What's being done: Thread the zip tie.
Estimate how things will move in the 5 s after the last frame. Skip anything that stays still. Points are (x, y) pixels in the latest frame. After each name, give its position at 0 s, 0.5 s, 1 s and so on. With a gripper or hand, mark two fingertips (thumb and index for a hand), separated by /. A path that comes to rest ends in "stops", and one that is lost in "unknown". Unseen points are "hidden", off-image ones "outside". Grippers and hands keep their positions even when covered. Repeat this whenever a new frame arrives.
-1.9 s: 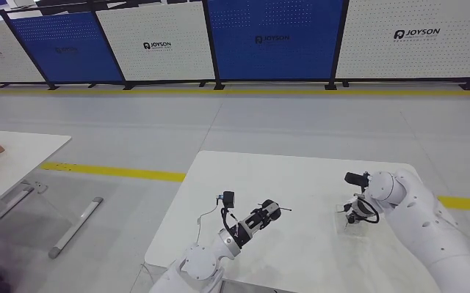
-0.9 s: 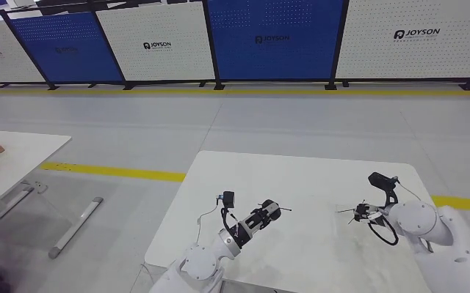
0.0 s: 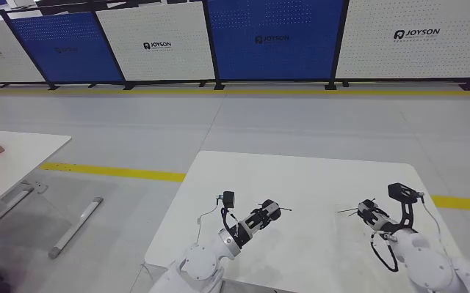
black zip tie: (275, 207) (275, 207) (275, 207) (275, 207) (290, 214) (295, 216) (295, 220) stops
black zip tie: (362, 207) (372, 207) (364, 215) (363, 218) (363, 218) (351, 219) (339, 220) (335, 221) (332, 222) (329, 223) (327, 223)
hand on the left: (277, 205)/(275, 207) (277, 205)/(275, 207) (277, 205)/(275, 207) (277, 205)/(275, 207) (293, 212)/(291, 214) (298, 214)/(296, 216) (298, 218)/(296, 220) stops
hand on the right: (361, 205)/(363, 207) (369, 203)/(371, 206) (361, 211)/(364, 214) (361, 214)/(363, 217) (361, 214)/(363, 218) (348, 215)/(351, 219) (337, 215)/(339, 220) (333, 216)/(334, 221) (330, 218)/(331, 222) (328, 219)/(329, 222) (326, 219)/(327, 222)
robot's left gripper: (278, 202)/(278, 202) (278, 202)/(278, 202) (278, 202)/(278, 202) (278, 202)/(278, 202) (293, 208)/(293, 208) (300, 211)/(300, 211) (299, 212)/(300, 212) (301, 218)/(302, 218) stops
robot's right gripper: (359, 204)/(359, 204) (370, 197)/(371, 197) (357, 211)/(357, 211) (361, 211)/(361, 211) (360, 211)/(360, 211) (353, 211)/(353, 211) (333, 213)/(333, 213) (334, 213)/(334, 213) (328, 217)/(329, 217) stops

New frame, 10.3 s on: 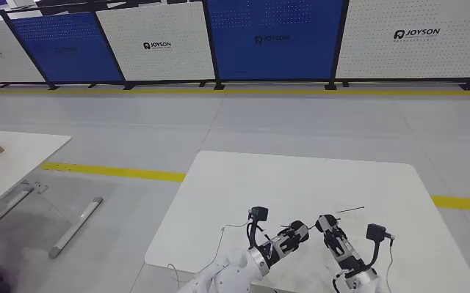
black zip tie: (295, 227) (294, 224) (293, 222) (292, 220) (293, 220) (295, 222) (295, 222) (295, 221) (292, 221) (290, 219) (287, 216)
black zip tie: (323, 223) (323, 222) (322, 221) (322, 220) (321, 220) (322, 220) (321, 220) (321, 219) (318, 219) (314, 215) (309, 210)
hand on the left: (306, 227)/(303, 229) (305, 224)/(302, 226) (304, 221)/(301, 224) (303, 219)/(301, 221) (304, 219)/(302, 222) (307, 222)/(304, 224) (306, 222)/(301, 224) (307, 220)/(297, 221) (301, 218)/(298, 221) (297, 215)/(295, 218) (293, 212)/(292, 215)
robot's left gripper: (309, 225)/(309, 225) (311, 226)/(311, 226) (307, 222)/(308, 222) (304, 217)/(305, 217) (306, 217)/(306, 217) (309, 220)/(309, 220) (308, 222)/(309, 222) (299, 219)/(309, 218) (302, 218)/(304, 218) (303, 218)/(304, 218) (293, 209)/(293, 209)
robot's right gripper: (319, 215)/(319, 215) (316, 217)/(316, 217) (317, 217)/(326, 217) (318, 217)/(323, 217) (317, 218)/(317, 218) (320, 217)/(320, 217) (320, 216)/(320, 216) (322, 216)/(322, 216) (320, 218)/(320, 218) (319, 217)/(319, 217) (317, 218)/(330, 219)

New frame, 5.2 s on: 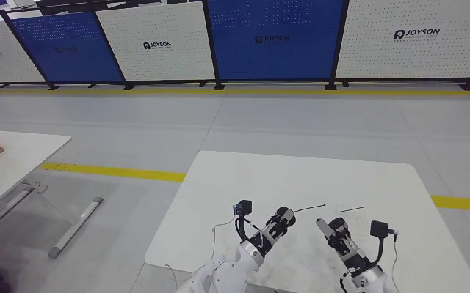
black zip tie: (286, 215) (280, 209) (281, 209) (286, 217) (291, 219) (296, 221) stops
black zip tie: (307, 209) (298, 201) (300, 201) (307, 210) (313, 213) (320, 216) stops
hand on the left: (292, 211)/(291, 214) (284, 204)/(283, 207) (286, 205)/(285, 208) (291, 213)/(290, 216) (296, 216)/(295, 219) (302, 218)/(301, 221) stops
hand on the right: (318, 220)/(333, 223) (321, 222)/(342, 223) (322, 223)/(350, 219) (311, 228)/(343, 219) (309, 227)/(333, 219) (307, 227)/(323, 218) (307, 224)/(317, 217) (308, 223)/(316, 218) stops
robot's left gripper: (293, 209)/(293, 209) (285, 201)/(285, 201) (286, 202)/(286, 202) (292, 210)/(292, 210) (299, 214)/(299, 214) (304, 217)/(304, 216) stops
robot's right gripper: (318, 220)/(332, 220) (321, 223)/(342, 219) (321, 223)/(349, 217) (311, 228)/(341, 217) (301, 232)/(332, 218) (302, 228)/(329, 216) (299, 221)/(313, 215) (302, 220)/(314, 215) (303, 221)/(315, 214) (306, 219)/(314, 214) (310, 217)/(311, 217)

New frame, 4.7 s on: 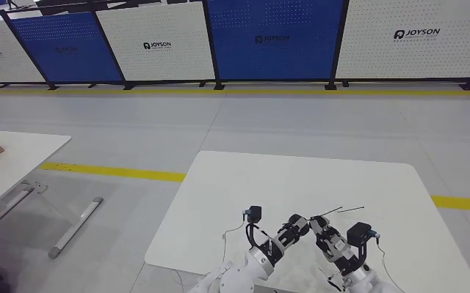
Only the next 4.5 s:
black zip tie: (299, 222) (299, 222) (299, 223) (300, 224) (300, 224) (302, 225) (304, 228) (301, 226) (289, 210) (281, 200)
black zip tie: (324, 214) (322, 215) (323, 217) (321, 219) (314, 221) (313, 223) (311, 227) (308, 224) (294, 208) (286, 199)
hand on the left: (305, 219)/(303, 222) (305, 219)/(303, 222) (306, 220)/(304, 223) (307, 221)/(305, 224) (308, 221)/(305, 224) (310, 221)/(308, 224) (314, 223)/(310, 226) (311, 221)/(308, 224) (297, 204)/(296, 207) (289, 194)/(288, 198)
hand on the right: (311, 221)/(314, 218) (310, 223)/(315, 219) (309, 223)/(316, 219) (311, 223)/(315, 219) (312, 223)/(314, 220) (313, 224)/(315, 222) (312, 226)/(316, 223) (315, 225)/(322, 221) (341, 221)/(361, 218) (397, 223)/(413, 228)
robot's left gripper: (306, 217)/(306, 216) (306, 216)/(306, 216) (307, 217)/(307, 217) (308, 219)/(308, 219) (309, 218)/(309, 218) (312, 218)/(312, 218) (316, 221)/(316, 221) (313, 220)/(314, 220) (295, 199)/(295, 199) (289, 191)/(289, 191)
robot's right gripper: (310, 217)/(311, 217) (308, 219)/(312, 217) (304, 221)/(314, 216) (309, 218)/(310, 217) (309, 218)/(309, 218) (308, 219)/(309, 219) (308, 220)/(308, 220) (308, 219)/(308, 219) (336, 221)/(361, 210) (397, 223)/(417, 219)

